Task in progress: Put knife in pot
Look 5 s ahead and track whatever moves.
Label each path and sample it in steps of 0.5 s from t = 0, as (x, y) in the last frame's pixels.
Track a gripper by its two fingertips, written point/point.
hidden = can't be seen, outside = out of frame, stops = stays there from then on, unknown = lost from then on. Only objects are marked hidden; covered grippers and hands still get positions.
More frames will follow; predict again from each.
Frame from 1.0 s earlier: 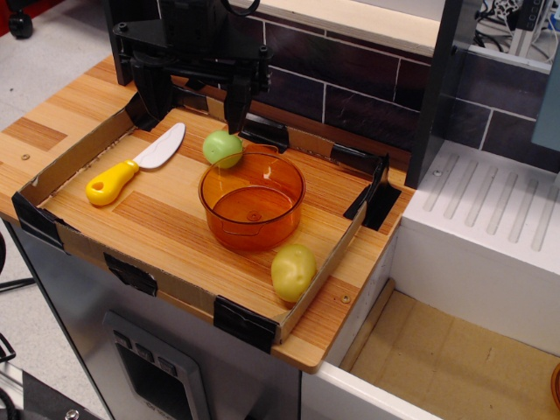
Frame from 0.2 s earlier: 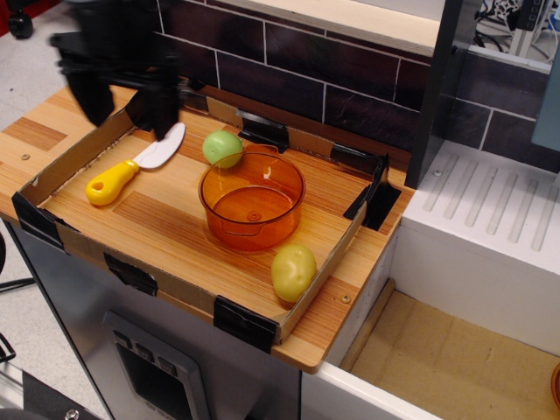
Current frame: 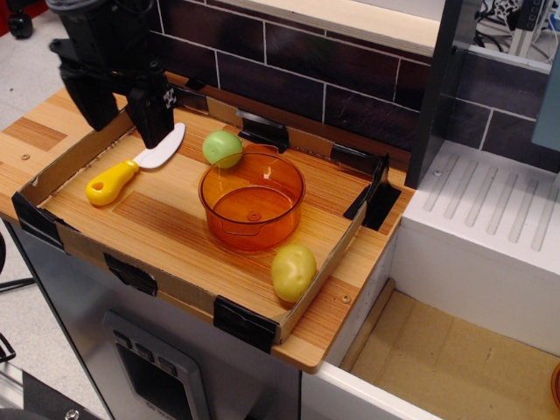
toy knife with yellow handle and white blade: (136, 165) (136, 165) (136, 165) (137, 165) (139, 166) (112, 147) (110, 107) (181, 102) (246, 115) (250, 150) (255, 178)
black robot gripper: (100, 129)/(152, 148) (98, 149)/(148, 172) (95, 169)/(144, 196) (104, 172)/(140, 193) (113, 176)/(136, 191) (87, 159)/(111, 170) (83, 120)/(117, 126) (161, 117)/(195, 122) (223, 129)/(259, 133) (229, 163)/(264, 168) (220, 178)/(283, 186)

